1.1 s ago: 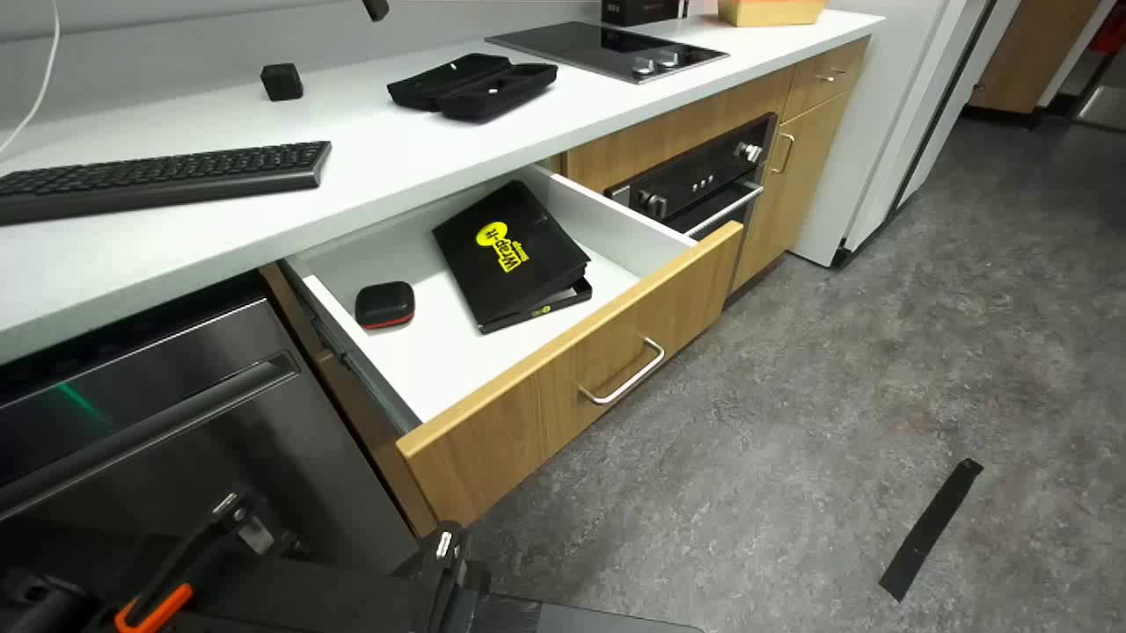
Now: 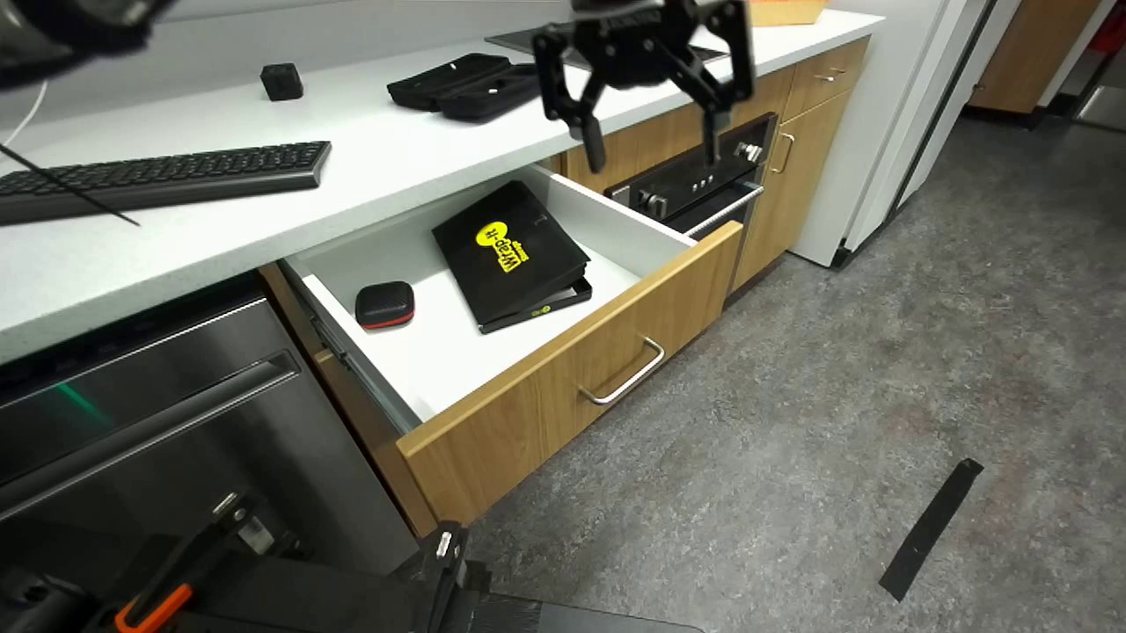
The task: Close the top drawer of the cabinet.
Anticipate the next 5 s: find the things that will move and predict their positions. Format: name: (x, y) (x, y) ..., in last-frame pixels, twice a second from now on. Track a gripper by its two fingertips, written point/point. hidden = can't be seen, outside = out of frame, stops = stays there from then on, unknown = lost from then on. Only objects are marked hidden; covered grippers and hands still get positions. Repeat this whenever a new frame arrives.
wooden drawer with metal handle: (524, 331) (524, 331) (524, 331) (524, 331) (522, 329) (520, 327) (488, 308) (462, 293) (457, 289) (446, 284) (435, 278)
black box with yellow logo: (512, 257) (512, 257) (512, 257) (512, 257) (511, 255) (509, 254) (481, 235) (455, 219) (450, 216) (449, 215) hidden
small black and red case: (385, 306) (385, 306) (385, 306) (385, 306) (384, 305) (382, 303) (362, 283) hidden hidden hidden hidden
black robot gripper: (596, 169)/(713, 162) (672, 271)/(780, 287) (676, 269)/(783, 285) (724, 325)/(827, 346) (715, 346)/(805, 373) (691, 360)/(766, 392) (635, 334)/(702, 361) (596, 306)/(659, 327) (586, 305)/(649, 324) (566, 302)/(624, 323) (544, 295)/(596, 318)

